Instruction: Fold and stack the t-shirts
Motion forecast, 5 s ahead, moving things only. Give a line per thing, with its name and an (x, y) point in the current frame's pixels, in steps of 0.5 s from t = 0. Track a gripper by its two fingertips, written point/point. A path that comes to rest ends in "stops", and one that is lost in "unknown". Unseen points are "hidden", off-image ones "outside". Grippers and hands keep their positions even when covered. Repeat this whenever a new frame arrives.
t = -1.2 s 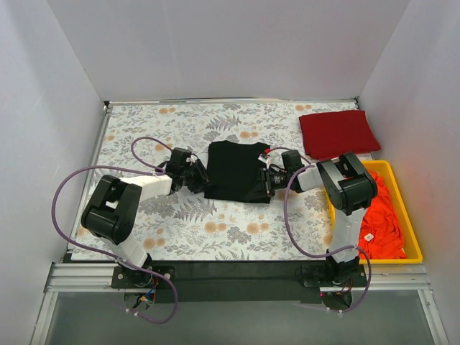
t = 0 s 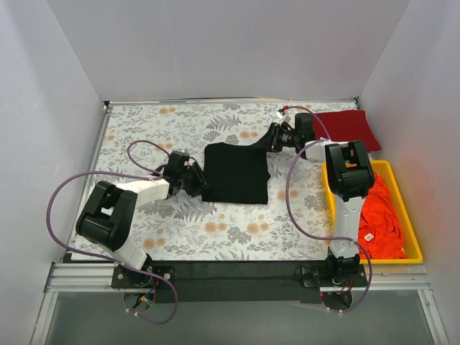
black t-shirt: (236, 173) (232, 175) (232, 175) (232, 175) (232, 175) (232, 175) (232, 175) (232, 175) (261, 157) (296, 134) (311, 131)
robot's left gripper: (207, 191)/(213, 186) (203, 191)/(217, 183) (237, 183)/(257, 188) (251, 200)/(263, 211) (257, 198)/(263, 206) (257, 195)/(259, 197) (258, 190)/(261, 191) (260, 189)/(263, 191) (251, 181)/(274, 187) (178, 157)/(202, 151) (177, 171)/(201, 167)
robot's right gripper: (253, 146)/(255, 147) (259, 148)/(263, 151) (286, 157)/(304, 161) (298, 179)/(317, 187) (296, 181)/(315, 190) (288, 175)/(304, 185) (256, 170)/(270, 178) (247, 173)/(255, 177) (258, 159)/(259, 159) (303, 124)/(305, 123) (322, 118)/(323, 117)

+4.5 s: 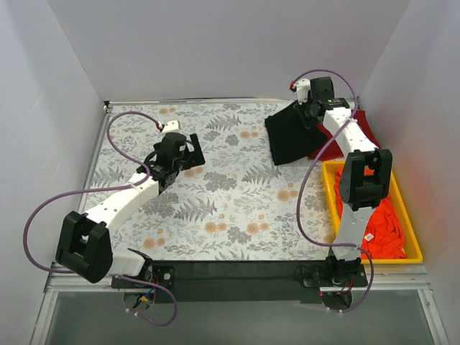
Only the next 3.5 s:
black t-shirt: (296, 134) (311, 131) (326, 128) (332, 129) (334, 131) stops
robot's left gripper: (177, 159)/(201, 153) (177, 171)/(200, 167) (177, 172)/(200, 168) (177, 172)/(201, 169) (177, 172)/(201, 169) (176, 171)/(200, 167) (151, 142)/(178, 131) (103, 165)/(128, 150)
robot's right gripper: (305, 123)/(307, 123) (324, 118)/(325, 117) (345, 118)/(346, 118) (351, 126)/(352, 126) (354, 130)/(356, 130) (358, 128)/(376, 127) (376, 105)/(412, 114) (373, 161)/(414, 169)

